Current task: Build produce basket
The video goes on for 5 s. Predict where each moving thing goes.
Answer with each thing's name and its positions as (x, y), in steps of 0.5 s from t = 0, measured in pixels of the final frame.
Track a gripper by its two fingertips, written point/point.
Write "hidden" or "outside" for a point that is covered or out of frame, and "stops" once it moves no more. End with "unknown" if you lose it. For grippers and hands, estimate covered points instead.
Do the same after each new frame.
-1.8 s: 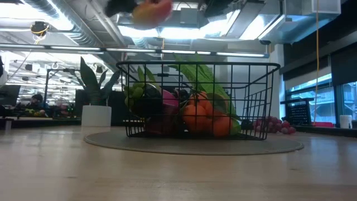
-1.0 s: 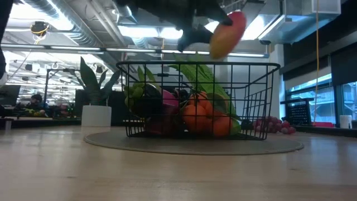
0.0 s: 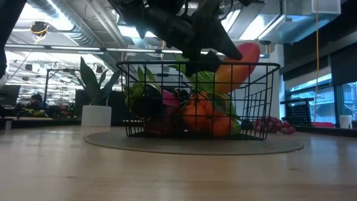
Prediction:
red and yellow mango: (237, 68) (236, 69) (236, 70) (237, 74) (242, 85) (245, 91) stops
robot's left gripper: (233, 70)/(241, 56) (231, 71)/(240, 58) (231, 72)/(239, 59) (230, 72)/(242, 55) (226, 49)/(235, 31) (191, 20)/(198, 4) (157, 35)/(168, 23) (149, 43)/(161, 33) (136, 48)/(145, 41) (135, 50)/(144, 42) (134, 51)/(144, 42)
robot's right gripper: outside outside outside outside outside outside outside (226, 25)/(228, 28) (245, 74)/(250, 74) (255, 98)/(259, 97) (257, 111)/(260, 110)

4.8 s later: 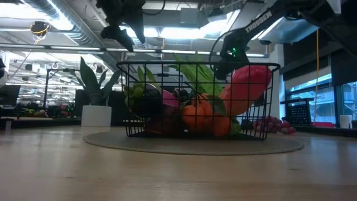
purple grape bunch: (273, 125) (273, 125) (272, 126) (271, 125) (260, 109) (243, 78) (229, 51) (232, 64) (235, 88) (235, 102) (235, 108)
robot's right gripper: (257, 105)/(261, 104) (257, 117)/(261, 116) (257, 121)/(260, 121) (257, 121)/(257, 121) (252, 100)/(252, 100) (247, 62)/(247, 62) (230, 29)/(230, 29) (239, 45)/(239, 45) (242, 75)/(242, 75) (236, 78)/(237, 78) (229, 71)/(232, 73)

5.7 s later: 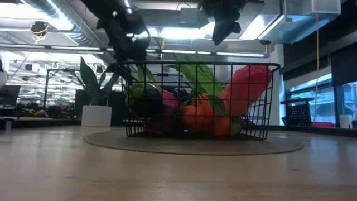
red grape bunch: hidden hidden hidden hidden hidden hidden hidden (152, 122) (148, 105) (150, 58) (165, 33)
robot's left gripper: (134, 83)/(145, 75) (137, 107)/(149, 102) (145, 117)/(158, 112) (149, 114)/(162, 113) (148, 118)/(160, 117) (151, 117)/(158, 117) (152, 118)/(155, 117) (153, 113)/(153, 113) (149, 83)/(149, 83) (148, 42)/(148, 42) (163, 6)/(163, 6)

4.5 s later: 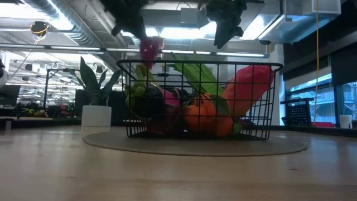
red grape bunch: (150, 58) (165, 33) (175, 38) (182, 63) (187, 84) (179, 93) stops
robot's left gripper: (148, 42)/(148, 42) (163, 6)/(163, 6) (186, 21)/(186, 21) (193, 65)/(193, 65) (185, 77)/(187, 75) (175, 77)/(178, 73) (164, 34)/(164, 34) outside outside outside outside
robot's right gripper: (216, 45)/(218, 47) (216, 45)/(218, 47) (216, 45)/(218, 47) (218, 46)/(219, 48) (218, 46)/(219, 48) (219, 46)/(220, 48) (227, 44)/(227, 44) outside outside outside outside

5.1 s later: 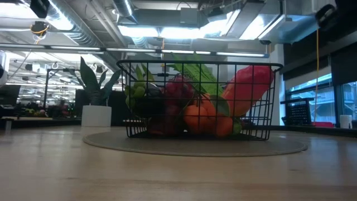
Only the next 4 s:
robot's left gripper: outside outside (87, 33)/(87, 33) (82, 45)/(82, 45) stops
robot's right gripper: outside outside (297, 28)/(297, 28) (307, 35)/(307, 35) stops

